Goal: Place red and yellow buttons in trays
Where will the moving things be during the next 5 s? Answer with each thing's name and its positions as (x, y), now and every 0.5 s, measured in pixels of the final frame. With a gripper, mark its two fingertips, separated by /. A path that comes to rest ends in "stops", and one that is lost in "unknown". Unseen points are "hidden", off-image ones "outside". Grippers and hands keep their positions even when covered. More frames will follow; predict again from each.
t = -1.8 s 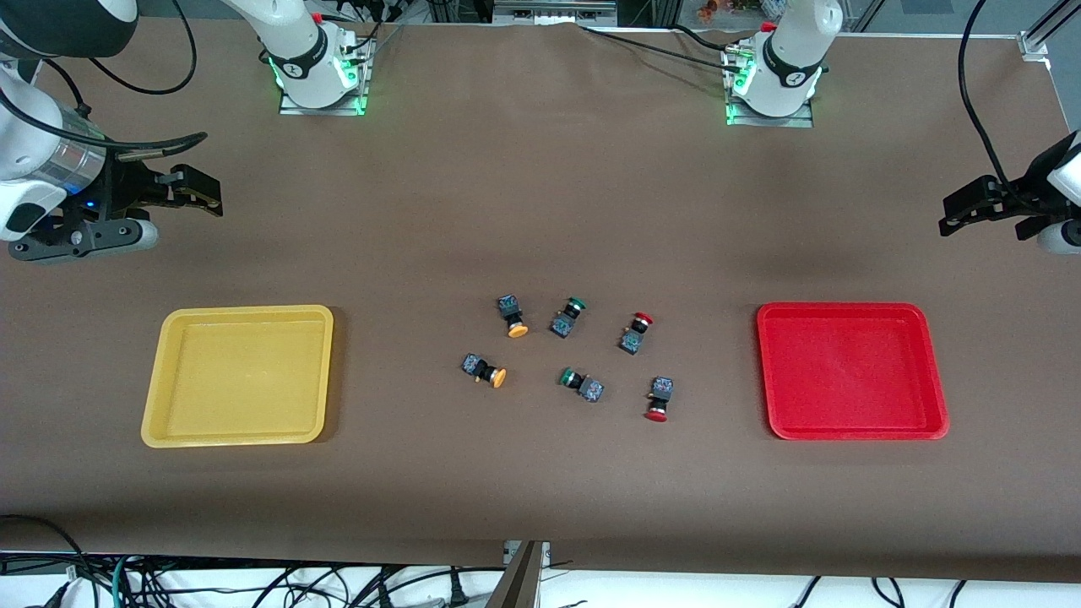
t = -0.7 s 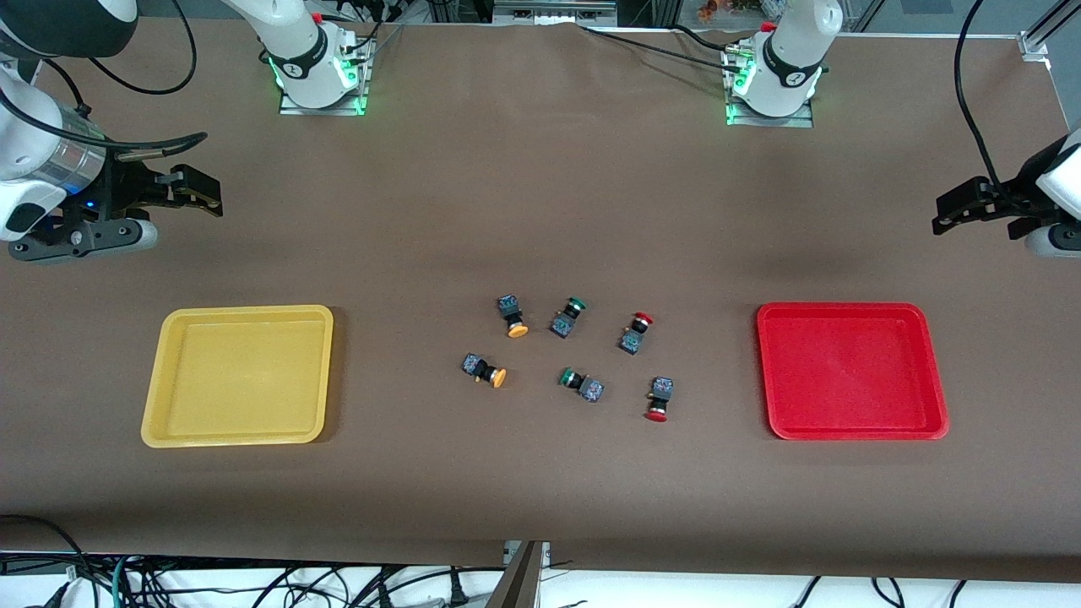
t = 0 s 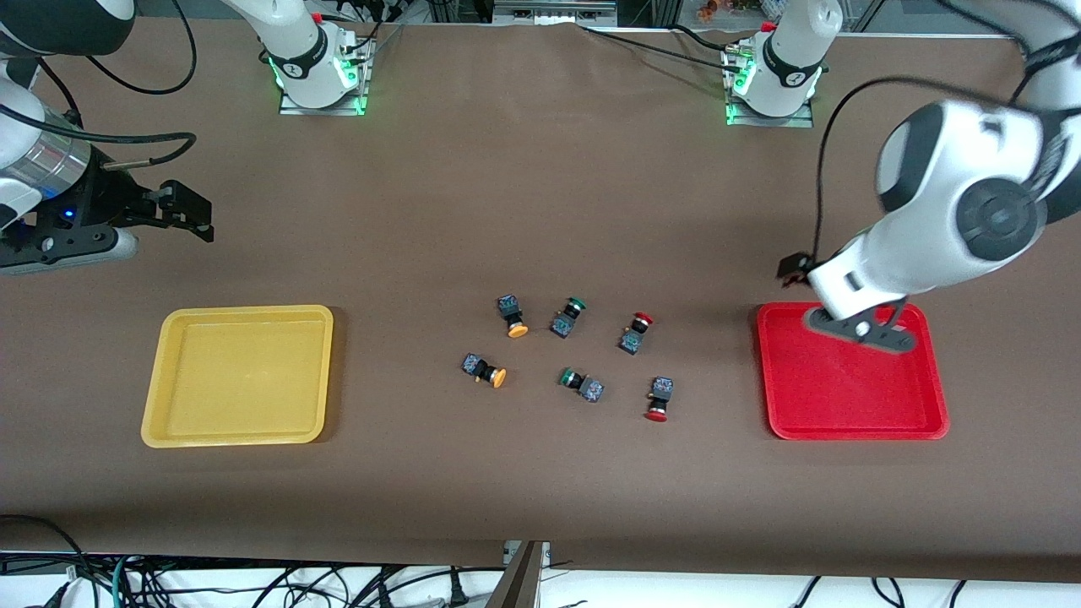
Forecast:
red push button: (659, 399) (659, 399) (659, 399) (659, 399) (659, 399) hidden hidden hidden hidden (801, 367) (801, 367)
yellow push button: (483, 370) (483, 370) (483, 370) (483, 370) (483, 370) (483, 370) (483, 370) (483, 370) (481, 373) (447, 389) (387, 390)
robot's left gripper: (791, 278)/(849, 294) (728, 353)/(779, 366) (654, 387)/(700, 397) (637, 392)/(681, 402) (646, 394)/(668, 400) (688, 394)/(709, 398) (788, 388)/(810, 395) (797, 364)/(818, 371) (790, 358)/(818, 367) (741, 349)/(788, 360) (639, 326)/(684, 336)
robot's right gripper: (140, 246)/(208, 236) (130, 249)/(199, 240) (191, 293)/(253, 282) (328, 349)/(378, 332) (432, 374)/(474, 350) (444, 389)/(482, 362) (449, 386)/(486, 358) (454, 381)/(490, 355) (461, 378)/(484, 361) (440, 391)/(458, 377) (323, 406)/(341, 389)

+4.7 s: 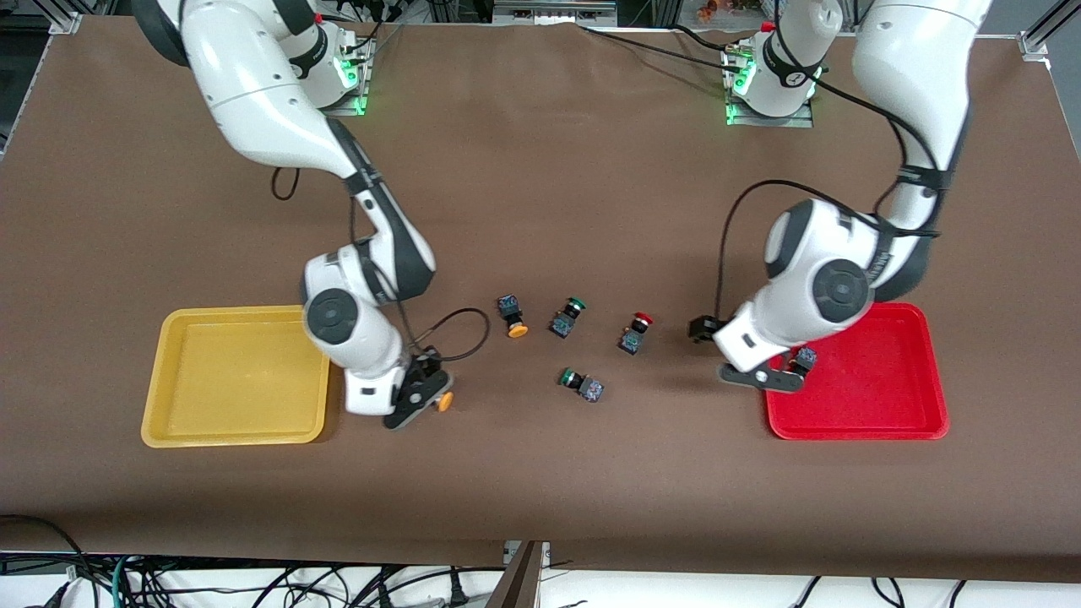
red push button: (635, 333) hidden hidden hidden hidden hidden hidden hidden (844, 360) stops
yellow push button: (431, 395) (366, 387) (301, 378) (289, 377) (289, 377) (289, 377) (289, 377) (289, 377) (289, 377) hidden (289, 377)
yellow push button: (512, 316) (512, 316) (512, 316) (512, 316) (512, 316) (512, 316) (512, 316) (507, 323) (432, 348) hidden (282, 341)
robot's left gripper: (699, 338)/(747, 347) (622, 325)/(665, 335) (601, 321)/(643, 332) (619, 334)/(640, 339) (668, 357)/(688, 359) (785, 366)/(807, 373) (833, 358)/(853, 366) (840, 354)/(860, 362) (835, 352)/(867, 366) (854, 352)/(904, 372) (903, 302)/(966, 320)
robot's right gripper: (412, 399)/(430, 384) (283, 404)/(301, 386) (260, 389)/(282, 364) (279, 396)/(316, 364) (411, 351)/(454, 333) (483, 310)/(526, 300) (493, 306)/(531, 297) (499, 313)/(517, 308) (426, 338)/(446, 331) (289, 352)/(309, 343) (259, 333)/(282, 322)

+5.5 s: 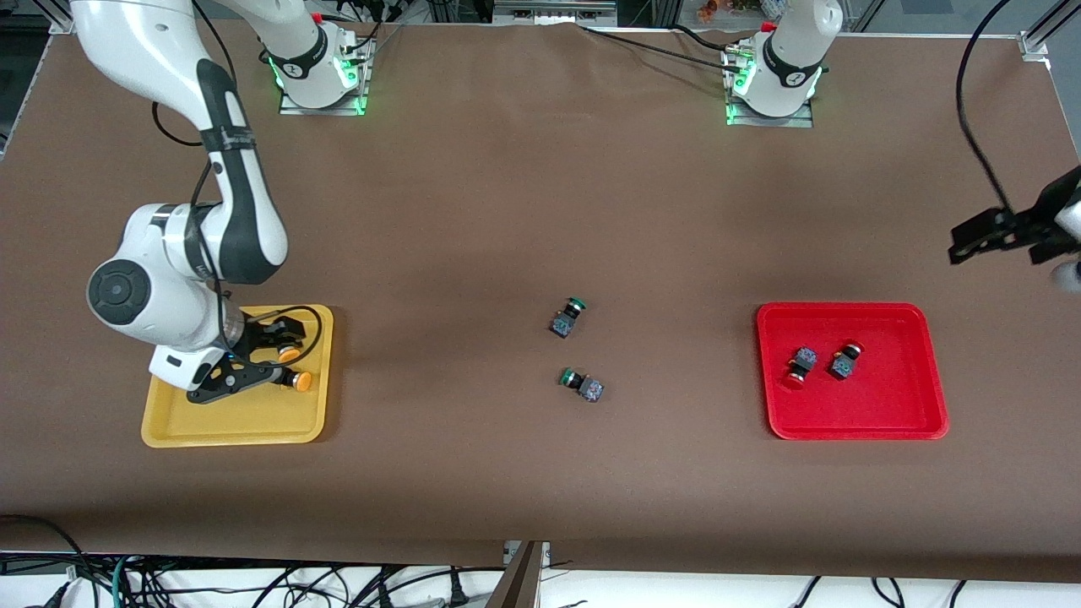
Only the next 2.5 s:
robot's left gripper: (952, 258)/(1026, 257) (940, 222)/(1011, 222) (943, 221)/(1014, 222) (944, 221)/(1015, 222) (944, 221)/(1015, 222) (927, 223)/(994, 221)
robot's right gripper: (248, 359)/(296, 342) (264, 326)/(317, 315) (192, 255)/(253, 244) (160, 236)/(224, 226) (155, 232)/(220, 222) (147, 232)/(213, 223)

